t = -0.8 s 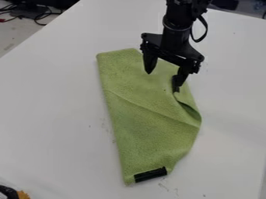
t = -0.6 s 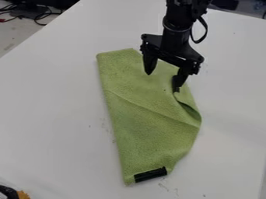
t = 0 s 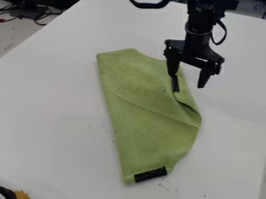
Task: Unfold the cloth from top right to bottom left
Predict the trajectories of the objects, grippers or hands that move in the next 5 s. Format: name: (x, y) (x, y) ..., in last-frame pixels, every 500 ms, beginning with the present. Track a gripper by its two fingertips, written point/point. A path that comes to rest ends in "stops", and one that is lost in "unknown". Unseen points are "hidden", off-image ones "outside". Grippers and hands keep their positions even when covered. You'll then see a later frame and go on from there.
green cloth: (146, 111) (146, 111) (146, 111) (146, 111) (146, 111) (145, 110) (143, 110) (139, 110) (122, 114) (104, 119) (96, 125)
black robot gripper: (172, 77)/(200, 88) (177, 82)/(206, 92) (169, 79)/(196, 90) (167, 84)/(190, 93) (163, 84)/(182, 91) (156, 79)/(171, 83) (149, 73)/(159, 76) (134, 74)/(140, 75) (83, 102)/(90, 104) (33, 131)/(40, 133) (14, 132)/(26, 133)

